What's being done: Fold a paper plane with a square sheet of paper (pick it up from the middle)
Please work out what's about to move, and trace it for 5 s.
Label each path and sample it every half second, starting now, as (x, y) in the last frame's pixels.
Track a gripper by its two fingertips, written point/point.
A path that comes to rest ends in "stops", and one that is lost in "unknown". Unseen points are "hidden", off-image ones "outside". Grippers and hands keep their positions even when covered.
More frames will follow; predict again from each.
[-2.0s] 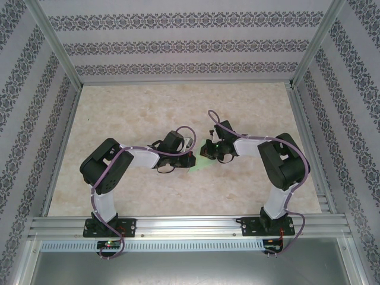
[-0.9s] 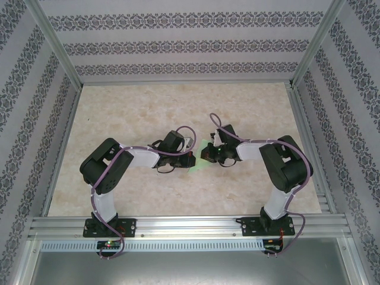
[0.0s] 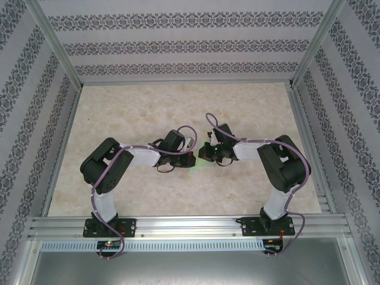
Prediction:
robot's left gripper: (194, 164)/(194, 164) (194, 164)/(194, 164) (194, 164)/(194, 164) (194, 164)/(194, 164) (194, 164)/(195, 164) (195, 164)/(195, 164) (196, 163)/(198, 163) (196, 167)/(198, 167) (193, 168)/(195, 168) (191, 168)/(192, 168) (185, 173)/(185, 173)
robot's right gripper: (199, 156)/(199, 156) (212, 147)/(212, 147) (208, 141)/(209, 141) (212, 146)/(212, 146) (219, 136)/(219, 136) (201, 154)/(201, 154) stops

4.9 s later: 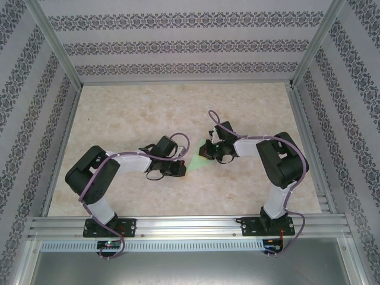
robot's left gripper: (184, 173)/(185, 173) (191, 168)/(191, 168) (188, 169)/(188, 169) stops
robot's right gripper: (199, 156)/(199, 156) (199, 156)/(199, 156) (199, 155)/(199, 155) (193, 156)/(193, 156) (191, 164)/(191, 164) (191, 164)/(191, 164) (192, 163)/(192, 163) (202, 154)/(202, 154) (209, 145)/(209, 145) (193, 161)/(193, 161) (212, 144)/(212, 144)

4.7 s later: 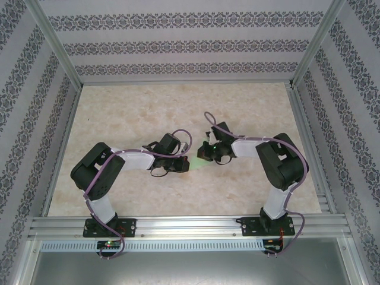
light green folded paper: (205, 154) (205, 154) (205, 154) (203, 154) (201, 146) (196, 135) (195, 130) (194, 127) (175, 132) (173, 146) (174, 149)
robot's left gripper: (187, 169)/(188, 169) (188, 169)/(188, 169) (187, 159)/(193, 159) (182, 156)/(191, 156) (173, 153)/(188, 151) (184, 145)/(193, 140) (189, 135)/(192, 132) (190, 133)/(190, 133) (172, 133)/(173, 133) (168, 144)/(175, 147) (160, 137)/(178, 137)
robot's right gripper: (198, 157)/(198, 157) (218, 141)/(218, 141) (214, 146)/(219, 150) (203, 150)/(206, 153) (200, 146)/(201, 146) (197, 131)/(197, 131) (194, 125)/(194, 126) (200, 124)/(203, 128) (216, 126)/(228, 133) (227, 136)/(240, 143) (211, 145)/(221, 149)

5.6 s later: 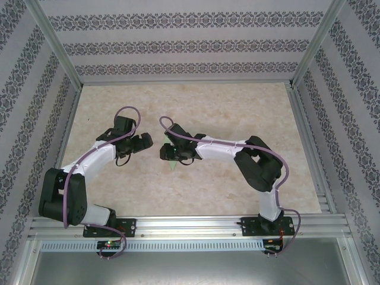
light green folded paper: (174, 149) (180, 149) (185, 150) (190, 150) (194, 151) (195, 151) (195, 151) (196, 151) (196, 151) (195, 149) (190, 145)
robot's left gripper: (130, 151)/(148, 143) (132, 149)/(149, 141) (139, 150)/(155, 142) (146, 152)/(161, 144) (161, 156)/(174, 149) (174, 161)/(183, 156) (182, 160)/(190, 156) (184, 160)/(191, 155) (187, 158)/(192, 154) (191, 154)/(191, 154) (192, 152)/(192, 152)
robot's right gripper: (163, 156)/(169, 156) (176, 162)/(182, 162) (190, 153)/(197, 152) (191, 153)/(198, 154) (192, 150)/(198, 151) (196, 155)/(201, 156) (197, 154)/(201, 156) (198, 154)/(201, 156) (198, 154)/(201, 156) (198, 154)/(204, 155) (200, 160)/(209, 158)

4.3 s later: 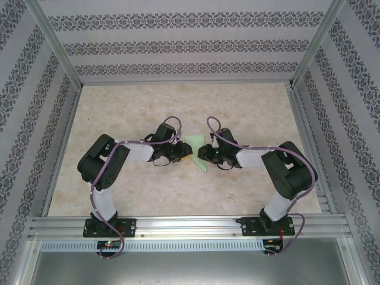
light green folded paper: (197, 151) (192, 147) (187, 143) (178, 145) (176, 149) (176, 150) hidden hidden hidden (173, 155) (173, 156)
robot's left gripper: (189, 156)/(192, 154) (193, 154)/(193, 154) (185, 149)/(185, 149) (175, 147)/(175, 146) (174, 154)/(174, 154) (174, 154)/(174, 154) (174, 155)/(175, 154) (168, 154)/(173, 149) (153, 147)/(160, 140) (158, 155)/(164, 150) (166, 157)/(169, 154)
robot's right gripper: (198, 155)/(202, 156) (199, 152)/(208, 151) (197, 164)/(205, 160) (193, 158)/(203, 153) (183, 161)/(192, 154) (176, 166)/(183, 158) (176, 161)/(180, 156) (178, 157)/(178, 157) (177, 160)/(177, 160) (176, 161)/(176, 160) (174, 162)/(176, 161)

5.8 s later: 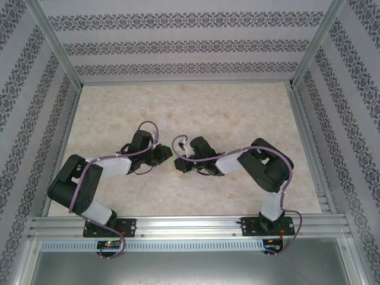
robot's right gripper: (174, 164)/(175, 164) (173, 165)/(175, 164) (174, 164)/(177, 163) (177, 166)/(177, 166) (177, 167)/(178, 167) (177, 167)/(178, 167) (175, 168)/(178, 168) (179, 170)/(181, 169) stops

